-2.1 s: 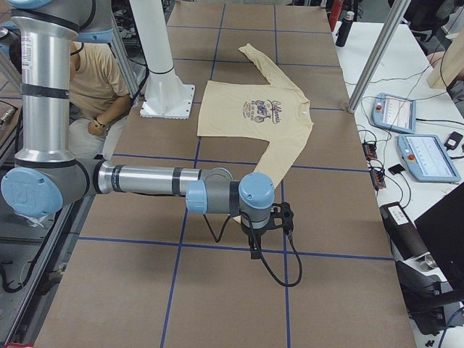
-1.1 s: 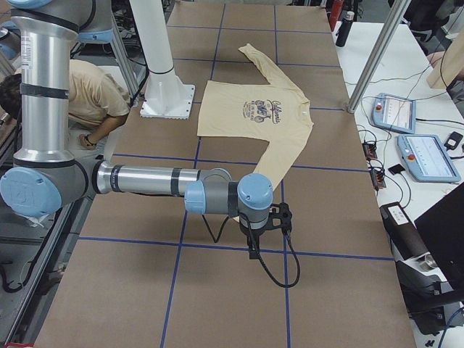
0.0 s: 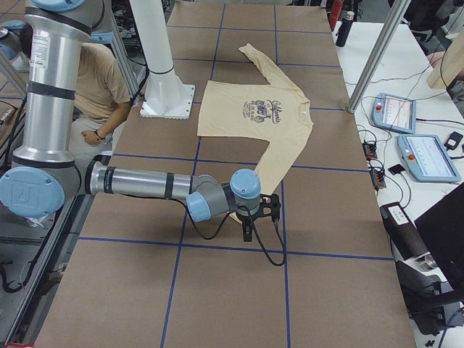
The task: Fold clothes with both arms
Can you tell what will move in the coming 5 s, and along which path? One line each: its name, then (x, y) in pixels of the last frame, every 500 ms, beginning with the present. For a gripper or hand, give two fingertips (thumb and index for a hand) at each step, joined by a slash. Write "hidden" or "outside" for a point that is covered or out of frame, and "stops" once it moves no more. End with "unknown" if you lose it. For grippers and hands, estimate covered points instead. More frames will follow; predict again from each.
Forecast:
robot's right gripper: (248, 214)/(248, 237) (250, 212)/(247, 233) (256, 211)/(253, 231) (257, 209)/(254, 229) (252, 210)/(249, 228) (250, 211)/(247, 228) (248, 215)/(246, 230) (248, 219)/(246, 228) (249, 217)/(249, 218) (262, 177)/(262, 178) (288, 118)/(288, 119)

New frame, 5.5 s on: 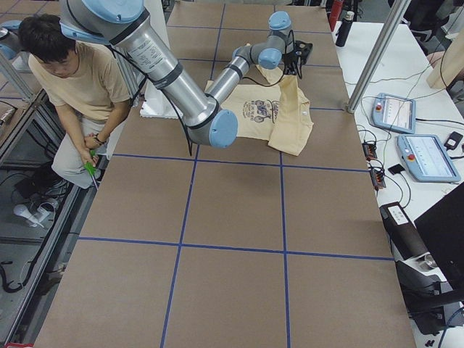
green-handled reacher stick: (95, 181) (95, 181) (96, 181) (96, 181) (96, 181) (96, 181) (94, 185) (88, 194) (83, 202) (70, 226) (57, 250)
hand on the left: (94, 165)/(89, 169) (95, 165)/(90, 169) (96, 165)/(90, 169) (97, 165)/(91, 169) (97, 165)/(91, 169) (98, 164)/(92, 169) (96, 165)/(90, 170) (93, 167)/(87, 171) (90, 169)/(84, 172) (80, 182)/(73, 186) (69, 198)/(62, 202)
hand on the right: (85, 137)/(86, 146) (85, 137)/(86, 146) (85, 137)/(86, 146) (85, 137)/(86, 146) (85, 137)/(87, 146) (85, 138)/(87, 146) (86, 138)/(87, 146) (86, 137)/(87, 146) (86, 137)/(86, 146) (84, 137)/(82, 142) (82, 136)/(77, 138)
robot's left gripper: outside outside outside outside/(253, 0) (251, 18)/(248, 22) (250, 23)/(246, 27) (248, 29)/(246, 33) (249, 36)/(247, 40) (248, 41)/(246, 45) stops
robot's right gripper: (295, 75)/(295, 75) (287, 60)/(287, 60) (288, 58)/(287, 62) (294, 53)/(287, 66) (293, 79)/(285, 92) (289, 92)/(281, 106) (283, 101)/(276, 116) (282, 106)/(275, 121) stops

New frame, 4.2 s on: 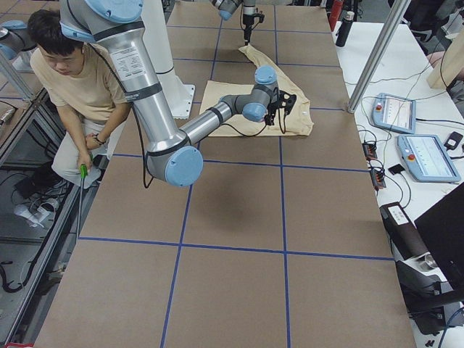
green-handled reacher stick: (80, 207) (60, 244) (57, 252) (55, 257) (56, 257) (53, 259) (51, 261) (50, 262) (49, 264) (52, 256) (57, 245)
hand on the left: (88, 170)/(82, 173) (71, 194)/(64, 198) (69, 200)/(61, 204) (67, 204)/(59, 208) (67, 208)/(59, 210) (65, 205)/(57, 207) (62, 201)/(54, 203) (61, 206)/(53, 208) (61, 204)/(53, 205) (64, 200)/(56, 202) (67, 196)/(60, 198)
hand on the right: (86, 137)/(86, 146) (82, 136)/(78, 139) (82, 136)/(77, 138) (82, 136)/(76, 138) (82, 136)/(75, 138) (82, 136)/(75, 138) (82, 136)/(75, 138) (82, 136)/(75, 138) (82, 136)/(75, 138) outside outside
robot's left gripper: (248, 43)/(246, 46) (247, 44)/(246, 47) (247, 45)/(246, 47) (247, 46)/(247, 46) (247, 46)/(247, 46) (254, 45)/(254, 45) (276, 51)/(276, 51) (295, 62)/(295, 62) (300, 84)/(300, 84) (298, 99)/(298, 99) (295, 105)/(296, 105)
robot's right gripper: (280, 109)/(273, 124) (280, 109)/(272, 124) (280, 108)/(272, 123) (280, 108)/(272, 123) (279, 107)/(272, 123) (278, 114)/(271, 130) (279, 130)/(272, 147) (277, 145)/(271, 162) (277, 151)/(272, 168) (277, 154)/(271, 172) (274, 159)/(269, 176)

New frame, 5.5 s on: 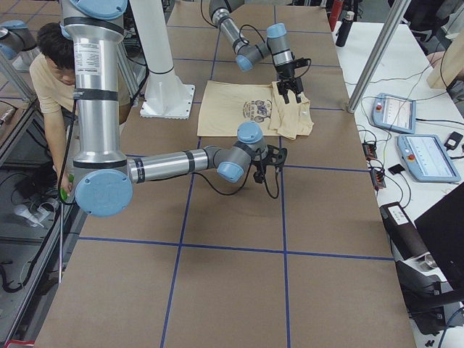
green-handled reacher stick: (62, 236) (71, 222) (80, 207) (85, 200) (87, 198) (86, 190) (85, 179) (84, 179) (85, 184) (83, 190) (74, 203)
hand on the left: (70, 192)/(63, 195) (78, 184)/(72, 186) (87, 175)/(81, 178) (91, 171)/(85, 174) (90, 171)/(84, 173) (83, 168)/(78, 173) (73, 165)/(68, 171) (71, 164)/(65, 171) (72, 165)/(66, 172) (72, 166)/(66, 172) (69, 168)/(62, 173)
hand on the right: outside outside (86, 136)/(85, 144) (86, 135)/(85, 143) (86, 135)/(85, 143) (86, 135)/(83, 141) (84, 134)/(78, 138) stops
robot's left gripper: (288, 104)/(298, 104) (275, 88)/(286, 87) (263, 72)/(270, 71) (262, 72)/(268, 71) (263, 72)/(269, 71) (264, 72)/(269, 71) (263, 72)/(269, 71) (260, 73)/(266, 72) (230, 75)/(235, 78) (216, 75)/(220, 81) (212, 75)/(215, 82)
robot's right gripper: (270, 162)/(264, 180) (258, 138)/(249, 154) (233, 116)/(221, 129) (208, 122)/(196, 134) (205, 128)/(195, 138) (204, 129)/(196, 137) (201, 135)/(201, 135) stops

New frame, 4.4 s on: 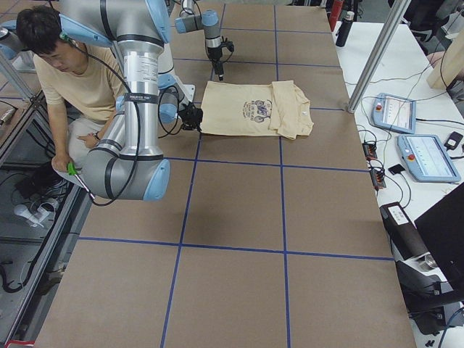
cream long-sleeve printed shirt: (256, 109) (256, 109) (256, 109) (256, 109) (256, 109) (256, 109) (256, 109) (252, 107) (246, 105) (247, 105) (255, 106)
green-handled reacher stick: (85, 187) (76, 200) (72, 206) (74, 202) stops
robot's left gripper: (217, 75)/(221, 81) (213, 75)/(216, 82) (211, 77)/(214, 83) (209, 80)/(211, 84) (209, 80)/(210, 85) (208, 81)/(209, 84) (208, 82)/(208, 82) (204, 76)/(204, 76) (200, 69)/(200, 69) (202, 62)/(202, 62) (225, 62)/(225, 62)
robot's right gripper: (200, 131)/(200, 131) (200, 131)/(200, 131) (200, 131)/(200, 131) (200, 131)/(200, 131) (200, 131)/(200, 131) (200, 131)/(200, 131) (200, 131)/(200, 131) (198, 125)/(198, 125) (188, 115)/(188, 115) (192, 109)/(191, 110) (215, 107)/(215, 108)

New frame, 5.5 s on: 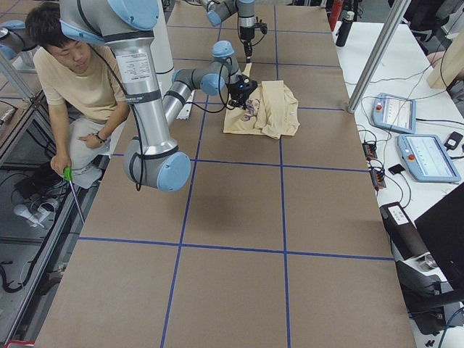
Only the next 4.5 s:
green-handled reacher stick: (76, 199) (76, 199) (76, 199) (76, 199) (76, 199) (77, 197) (78, 195) (79, 192) (81, 189) (82, 187)
robot's left gripper: (249, 63)/(249, 63) (267, 62)/(267, 62) (279, 71)/(279, 71) (288, 76)/(288, 76) (290, 77)/(290, 77) (291, 74)/(292, 75) (291, 70)/(292, 72) (287, 66)/(288, 68) stops
robot's right gripper: (246, 109)/(246, 110) (275, 119)/(275, 119) (293, 129)/(293, 129) (296, 136)/(295, 136) (295, 136)/(295, 137) (300, 124)/(293, 134) (287, 119)/(276, 133) (273, 119)/(259, 130) (261, 121)/(247, 132) (256, 124)/(242, 134)

